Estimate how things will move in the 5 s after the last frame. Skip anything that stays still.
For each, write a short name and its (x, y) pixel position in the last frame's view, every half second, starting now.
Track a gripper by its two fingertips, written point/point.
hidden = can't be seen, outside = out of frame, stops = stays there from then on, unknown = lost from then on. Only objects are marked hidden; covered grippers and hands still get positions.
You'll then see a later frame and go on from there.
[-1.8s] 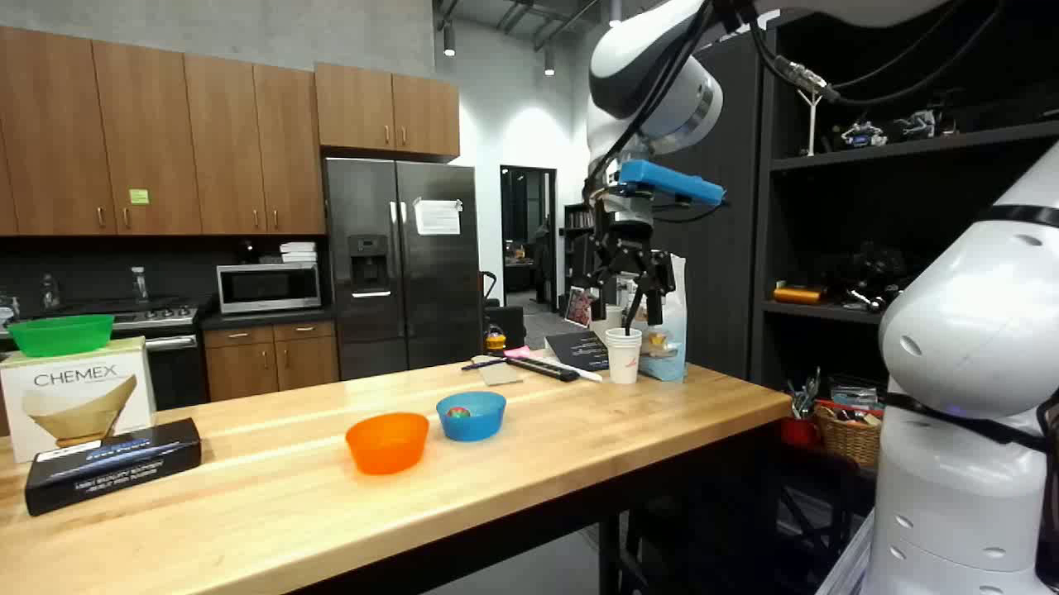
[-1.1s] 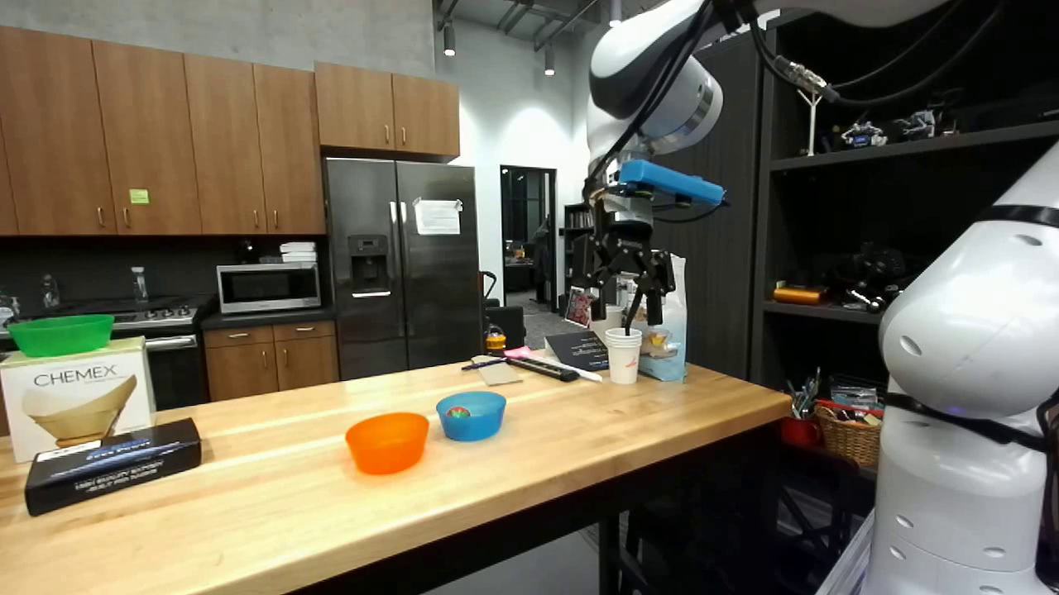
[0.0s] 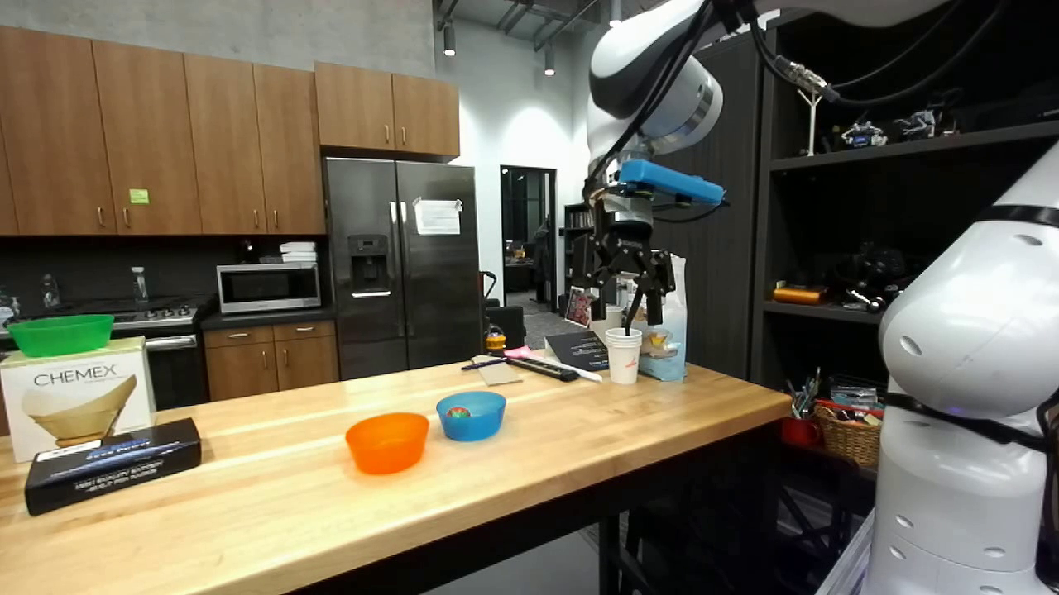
gripper: (651, 330)/(599, 326) (657, 330)/(608, 331) (649, 328)/(610, 339) (605, 330)/(563, 333) (608, 336)/(570, 342) (609, 336)/(572, 343) (594, 330)/(560, 339) (510, 326)/(472, 335) (479, 335)/(442, 350) (479, 334)/(441, 355) (463, 327)/(423, 348)

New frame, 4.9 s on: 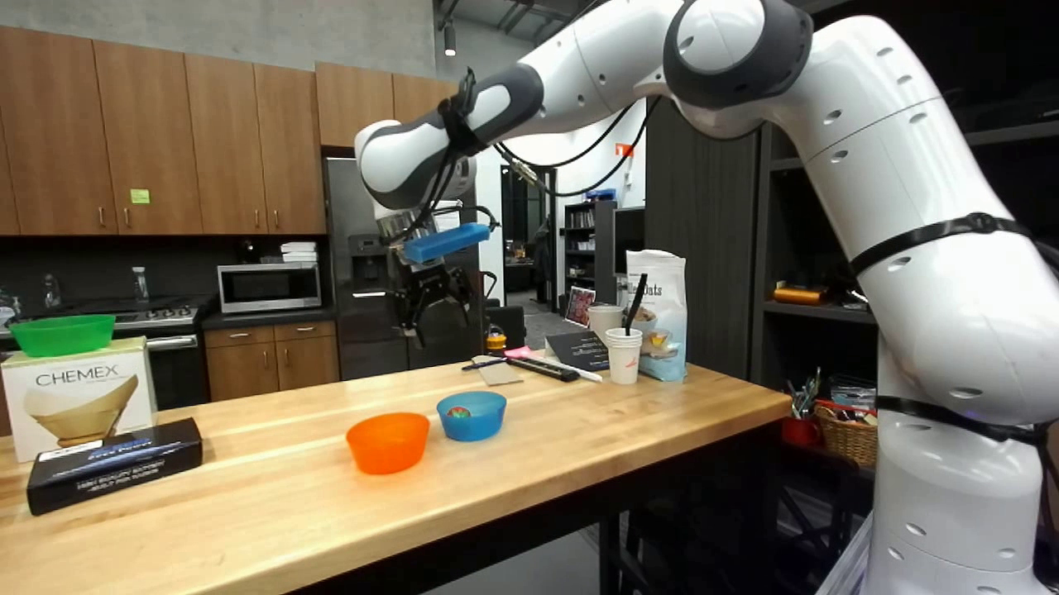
gripper: (464, 329)/(424, 349) (469, 336)/(428, 357) (495, 335)/(453, 356) (509, 348)/(467, 367) (514, 362)/(472, 377) (520, 374)/(479, 389) (520, 391)/(481, 405) (515, 404)/(484, 415) (500, 409)/(493, 411) (491, 395)/(490, 395) (490, 387)/(489, 387)

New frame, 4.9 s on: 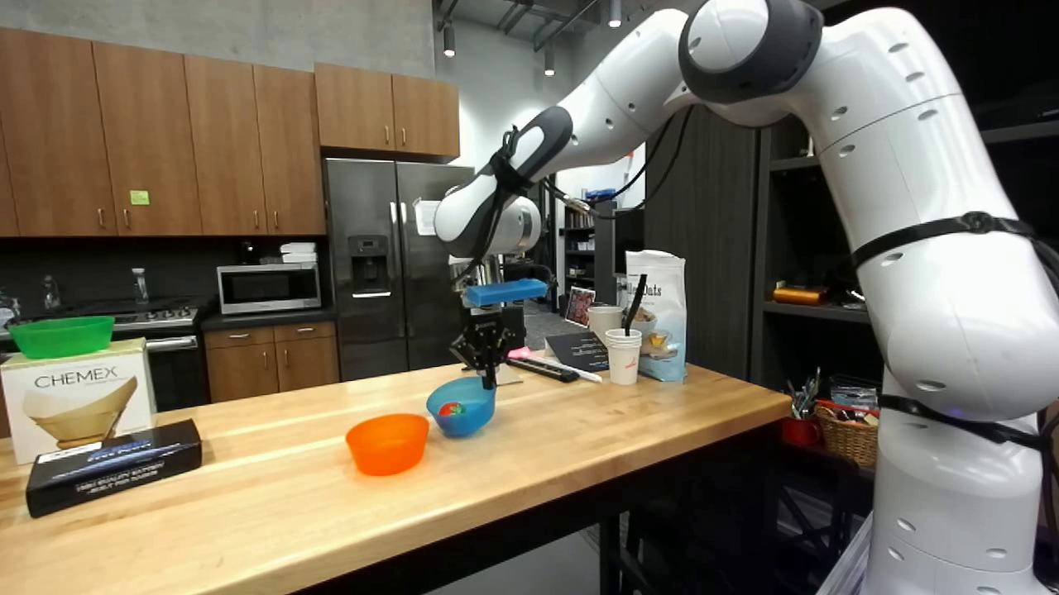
blue bowl: (462, 407) (447, 386) (433, 366) (422, 357) (419, 372) (419, 381) (415, 378) (403, 377) (395, 375) (380, 381) (365, 387)
toy strawberry: (450, 410) (437, 391) (424, 371) (414, 364) (410, 378) (413, 391) (412, 392) (400, 392) (391, 390) (375, 394) (358, 399)
gripper: (491, 390)/(489, 390) (477, 366)/(476, 366) (456, 339)/(455, 340) (454, 334)/(452, 335) (446, 352)/(445, 352) (436, 365)/(435, 366) (435, 353)/(434, 354) (420, 353)/(419, 354) (417, 350)/(416, 351) (407, 361)/(406, 362) (399, 367)/(398, 368)

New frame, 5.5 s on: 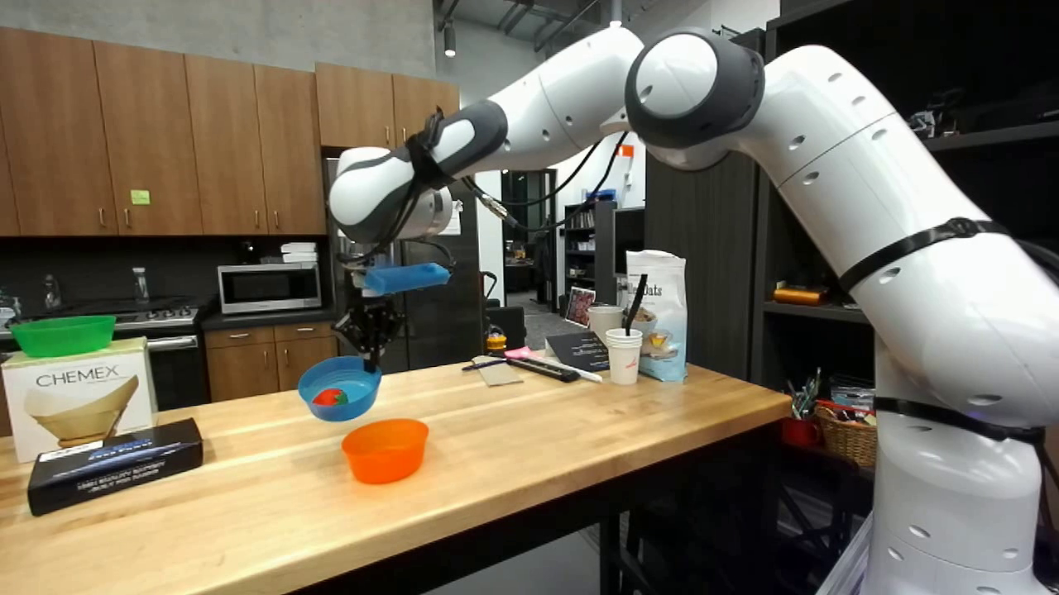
blue bowl: (339, 388) (325, 392) (317, 395) (352, 394) (411, 387) (455, 373) (481, 340) (488, 313) (466, 330) (427, 350) (387, 375)
toy strawberry: (329, 398) (318, 398) (312, 398) (344, 397) (395, 395) (441, 384) (467, 354) (476, 327) (452, 344) (412, 364) (382, 390)
gripper: (374, 371)/(372, 372) (359, 381)/(358, 381) (356, 384)/(354, 384) (391, 378)/(389, 379) (442, 363)/(441, 364) (476, 343)/(475, 344) (494, 318)/(493, 320) (493, 282)/(493, 283) (474, 318)/(474, 319) (445, 339)/(443, 339) (425, 371)/(424, 371)

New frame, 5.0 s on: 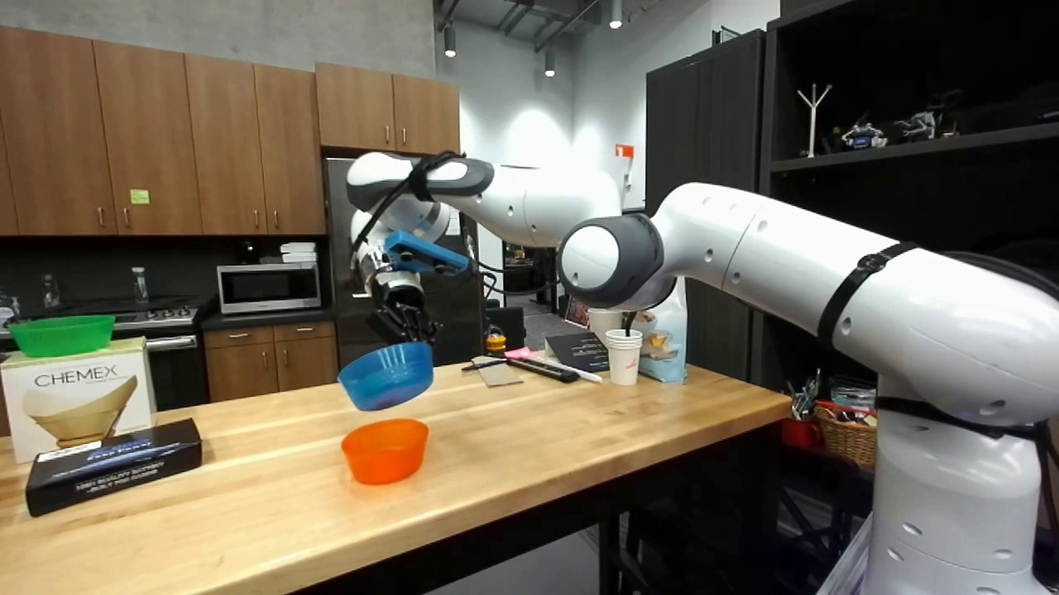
blue bowl: (387, 375) (347, 407) (387, 362) (389, 325) (385, 328) (379, 322) (388, 310) (384, 291) (375, 280) (372, 259) (382, 248)
gripper: (425, 371)/(424, 371) (391, 408)/(389, 407) (428, 362)/(426, 362) (425, 331)/(423, 331) (428, 333)/(426, 333) (425, 330)/(422, 329) (431, 321)/(429, 320) (419, 307)/(417, 306) (413, 300)/(411, 298) (412, 275)/(410, 274) (410, 268)/(408, 267)

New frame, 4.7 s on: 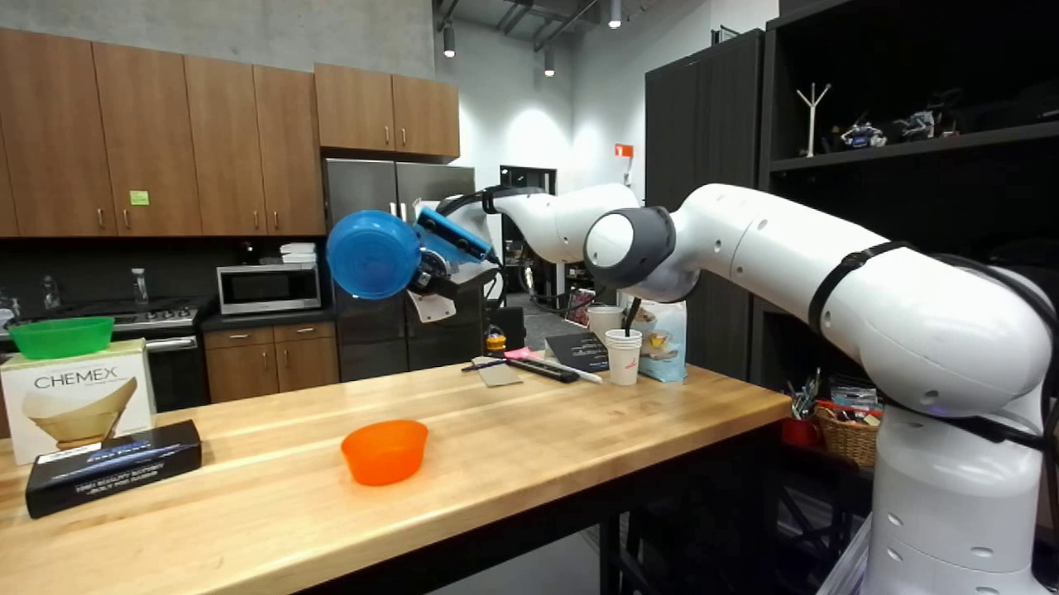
blue bowl: (374, 255) (390, 243) (404, 230) (412, 215) (437, 214) (459, 224) (467, 238) (476, 260) (489, 284) (514, 316) (503, 332)
toy strawberry: hidden hidden (378, 383) (404, 364) hidden hidden hidden hidden hidden hidden hidden
gripper: (415, 274)/(412, 273) (409, 263)/(407, 262) (445, 252)/(443, 250) (454, 226)/(452, 226) (489, 210)/(487, 210) (502, 220)/(499, 220) (505, 231)/(503, 231) (508, 234)/(506, 235) (521, 265)/(520, 266) (538, 289)/(536, 291) (515, 306)/(514, 307)

